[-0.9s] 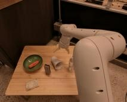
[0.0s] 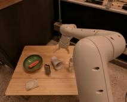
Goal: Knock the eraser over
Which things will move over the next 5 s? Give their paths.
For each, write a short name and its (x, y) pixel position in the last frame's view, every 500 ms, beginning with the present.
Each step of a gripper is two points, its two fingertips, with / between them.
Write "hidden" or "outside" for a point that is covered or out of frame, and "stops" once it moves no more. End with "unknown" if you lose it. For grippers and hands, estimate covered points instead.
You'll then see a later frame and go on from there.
robot's right gripper: (66, 54)/(54, 53) (66, 54)/(54, 53) (66, 53)/(54, 53) (65, 51)/(52, 50) (65, 51)/(51, 50) (63, 50)/(50, 50) (62, 50)/(49, 51) (62, 50)/(48, 51) (61, 50)/(47, 52) stops

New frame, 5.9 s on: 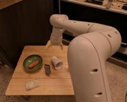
robot's right gripper: (60, 50)/(46, 51) (56, 51)/(44, 51) (54, 52)/(43, 51) (54, 52)/(43, 51) (55, 54)/(44, 51) (54, 56)/(45, 53) (50, 57)/(46, 56) (49, 56)/(49, 56) (51, 59)/(50, 59) (50, 62)/(50, 62) (50, 63)/(49, 63)

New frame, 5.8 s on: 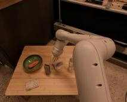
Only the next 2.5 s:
robot's right gripper: (52, 64)/(51, 64) (52, 63)/(51, 63) (53, 64)/(50, 64) (51, 64)/(48, 64) (49, 62)/(49, 62) (49, 62)/(48, 62)

